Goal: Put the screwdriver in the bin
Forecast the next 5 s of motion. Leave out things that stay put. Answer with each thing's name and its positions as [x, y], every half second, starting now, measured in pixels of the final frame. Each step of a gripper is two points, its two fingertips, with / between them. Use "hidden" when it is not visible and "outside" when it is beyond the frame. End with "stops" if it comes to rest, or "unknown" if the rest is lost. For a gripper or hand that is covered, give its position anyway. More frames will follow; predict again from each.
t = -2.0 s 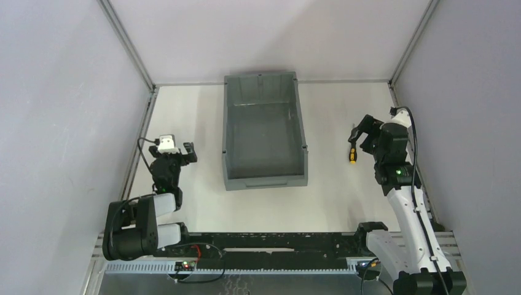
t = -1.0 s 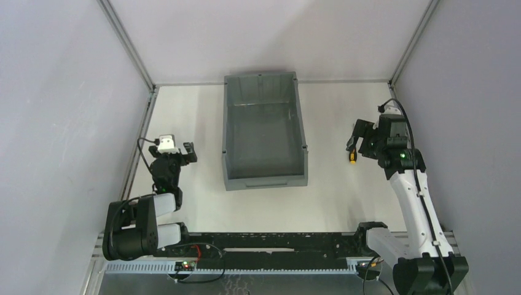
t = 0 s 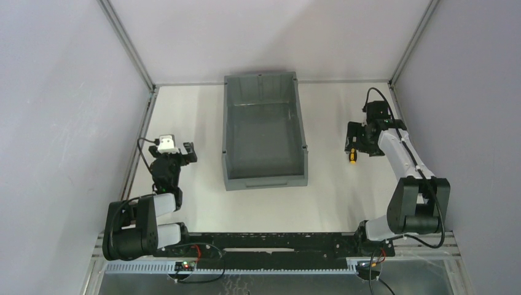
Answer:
yellow and black screwdriver: [353, 144] [353, 144] [353, 144] [353, 144] [353, 142] [353, 138] [356, 124] [355, 106] [347, 80] [316, 68] [285, 81]
right gripper: [347, 152]/[364, 153] [347, 155]/[365, 157] [348, 154]/[363, 156] [349, 156]/[357, 157] [350, 155]/[357, 155] [350, 151]/[357, 151] [352, 137]/[359, 138] [351, 121]/[358, 121] [343, 96]/[350, 97] [313, 89]/[321, 88] [283, 101]/[291, 100]

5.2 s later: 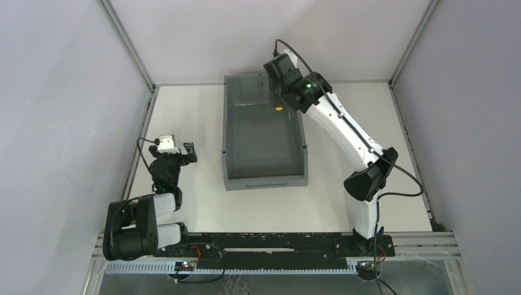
yellow and black screwdriver: [276, 85] [268, 98] [264, 114] [265, 128] [265, 133] [265, 136] [267, 138] stops
right gripper: [274, 104]/[282, 103] [265, 117]/[273, 116] [261, 129]/[269, 129] [262, 142]/[269, 141] [262, 147]/[269, 146] [261, 149]/[269, 148] [258, 149]/[273, 147] [254, 149]/[278, 147] [250, 135]/[281, 133] [263, 110]/[291, 110] [306, 103]/[325, 104]

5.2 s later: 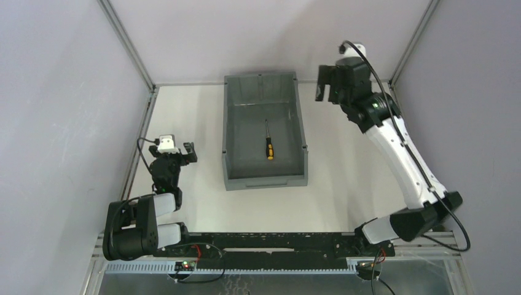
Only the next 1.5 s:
right gripper: [318, 100]/[335, 103] [339, 125]/[354, 128] [341, 140]/[356, 145] [342, 143]/[356, 148]

